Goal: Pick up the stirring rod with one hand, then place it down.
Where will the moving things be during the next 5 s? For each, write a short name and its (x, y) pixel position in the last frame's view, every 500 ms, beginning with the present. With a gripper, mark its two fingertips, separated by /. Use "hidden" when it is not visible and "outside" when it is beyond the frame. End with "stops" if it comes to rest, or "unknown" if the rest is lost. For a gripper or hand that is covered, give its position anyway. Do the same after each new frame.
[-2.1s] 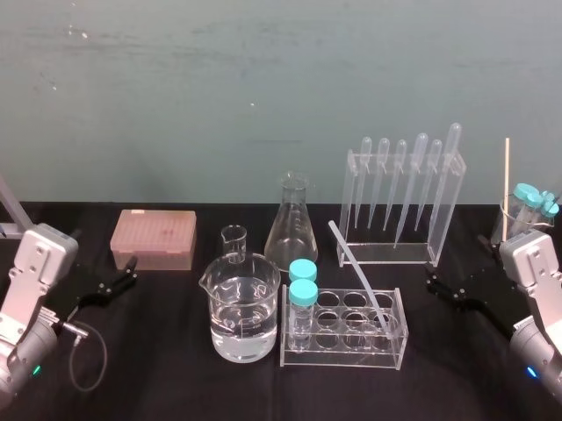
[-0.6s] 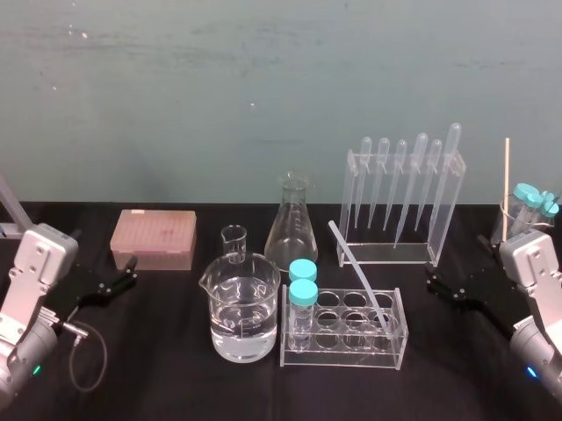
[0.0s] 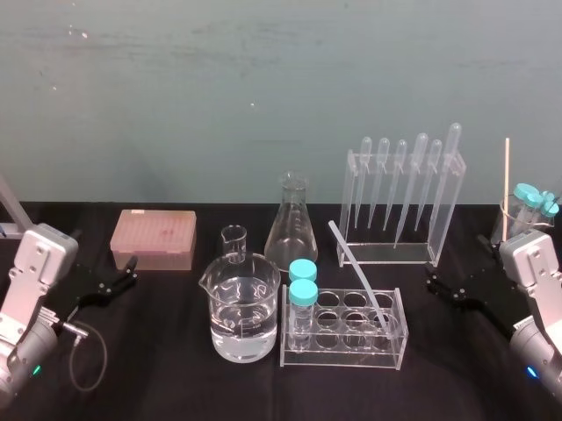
translucent white stirring rod: (362, 279) (362, 279) (362, 279) (362, 279) (362, 279) (362, 279) (362, 278) (364, 276) (367, 268) (381, 230) (393, 200)
robot's right gripper: (427, 263)/(475, 238) (450, 206)/(504, 186) (361, 208)/(403, 177) (320, 246)/(352, 217) (320, 247)/(353, 222) (321, 247)/(353, 222) (327, 241)/(346, 227) (338, 237)/(342, 234) (343, 224)/(346, 222) (372, 149)/(375, 146) (387, 160)/(390, 157)

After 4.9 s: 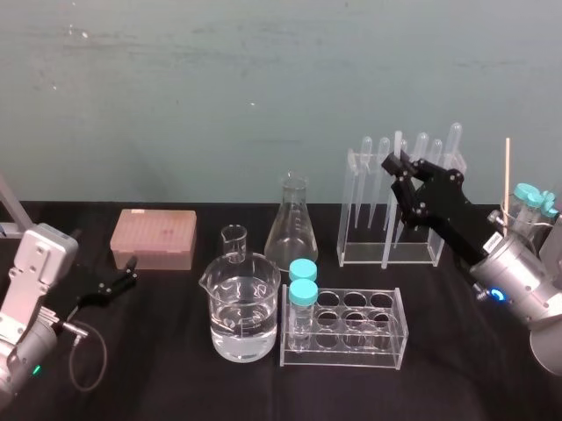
translucent white stirring rod: (393, 200) (393, 202) (393, 203) (393, 203) (393, 203) (393, 203) (393, 203) (393, 203) (393, 203) (392, 205) (391, 218)
robot's right gripper: (387, 154)/(390, 152) (387, 159)/(390, 156) (387, 158)/(390, 155) (387, 158)/(390, 155) (387, 157)/(390, 155) (387, 157)/(390, 155) (387, 157)/(390, 155) (387, 158)/(390, 155) (387, 157)/(390, 155) (387, 157)/(390, 155) (384, 172)/(387, 169)

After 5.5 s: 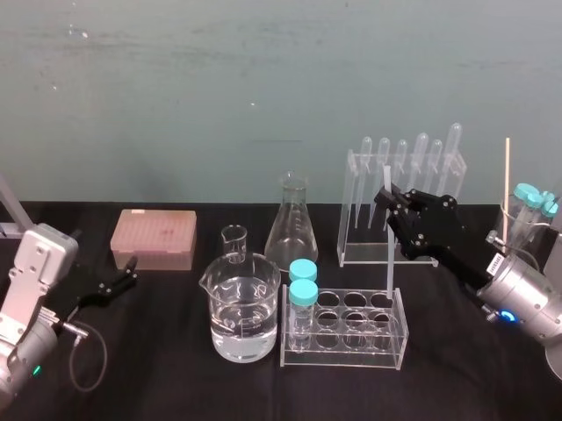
translucent white stirring rod: (390, 232) (380, 245) (373, 258) (371, 268) (368, 273) (364, 279) stops
robot's right gripper: (379, 190)/(382, 187) (368, 200)/(370, 197) (355, 224)/(358, 221) (352, 234)/(354, 231) (352, 233)/(355, 230) (343, 238)/(357, 221) (338, 245)/(364, 214) (396, 168)/(436, 147) (407, 226)/(446, 210) stops

